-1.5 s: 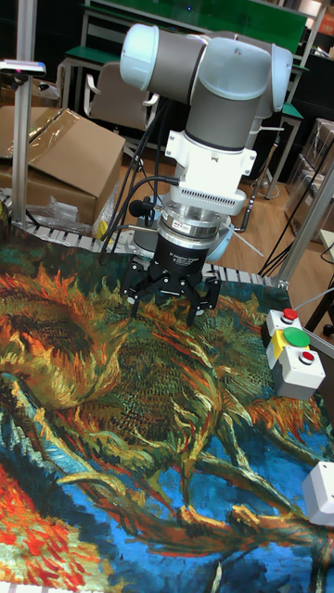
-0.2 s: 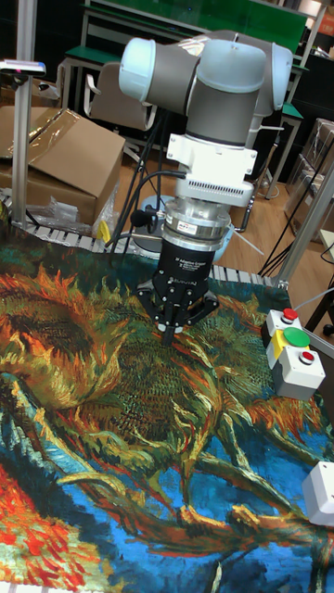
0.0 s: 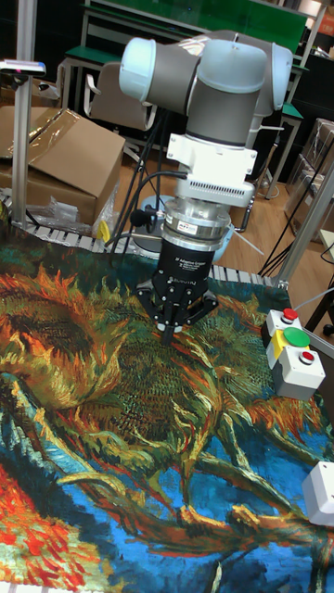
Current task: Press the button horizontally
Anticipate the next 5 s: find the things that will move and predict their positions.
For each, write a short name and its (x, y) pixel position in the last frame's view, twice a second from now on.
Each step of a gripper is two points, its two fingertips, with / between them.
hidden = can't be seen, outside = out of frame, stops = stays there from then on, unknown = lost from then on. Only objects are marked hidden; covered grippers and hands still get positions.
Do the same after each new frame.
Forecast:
black two-finger gripper: (164, 344)/(169, 345) (148, 341)/(153, 342) (133, 338)/(137, 339) (108, 336)/(112, 338) (83, 339)/(87, 341) (61, 349)/(65, 350) (48, 348)/(52, 349) (35, 348)/(40, 349) (25, 348)/(29, 349) outside outside

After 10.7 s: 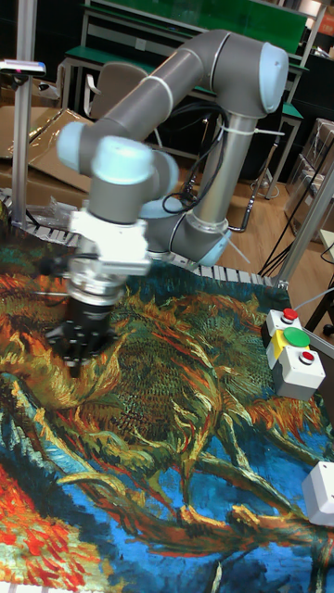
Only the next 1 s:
black two-finger gripper: (72, 376)/(77, 377) (99, 378)/(103, 379) (132, 380)/(136, 381)

